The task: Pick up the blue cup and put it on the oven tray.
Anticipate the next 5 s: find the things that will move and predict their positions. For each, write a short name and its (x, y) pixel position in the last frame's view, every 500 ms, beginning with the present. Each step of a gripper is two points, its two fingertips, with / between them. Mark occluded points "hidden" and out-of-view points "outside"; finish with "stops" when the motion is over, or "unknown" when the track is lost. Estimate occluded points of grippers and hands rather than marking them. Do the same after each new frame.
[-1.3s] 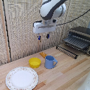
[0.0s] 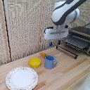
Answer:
blue cup: (50, 62) (50, 62) (50, 62) (50, 62) (50, 63) (49, 62) (48, 60) (49, 51) (49, 43) (52, 37) (58, 34)
gripper: (59, 43)/(52, 45) (60, 48)/(53, 50) (59, 54)/(52, 56) (59, 58)/(52, 60) (58, 60)/(51, 63) (54, 62)/(51, 62) (52, 59)/(52, 59) (53, 49)/(53, 49) (53, 42)/(52, 42) (56, 36)/(56, 36) (63, 33)/(63, 33)

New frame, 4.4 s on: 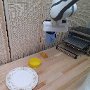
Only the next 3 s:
blue cup: (50, 37) (57, 34) (62, 32) (66, 32) (69, 33) (72, 36) (74, 39)
gripper: (55, 37)/(55, 37) (62, 34)/(61, 34) (67, 33)/(67, 33) (71, 33)/(70, 33) (76, 34)/(75, 33) (79, 36)/(79, 36) (80, 39)/(79, 39)

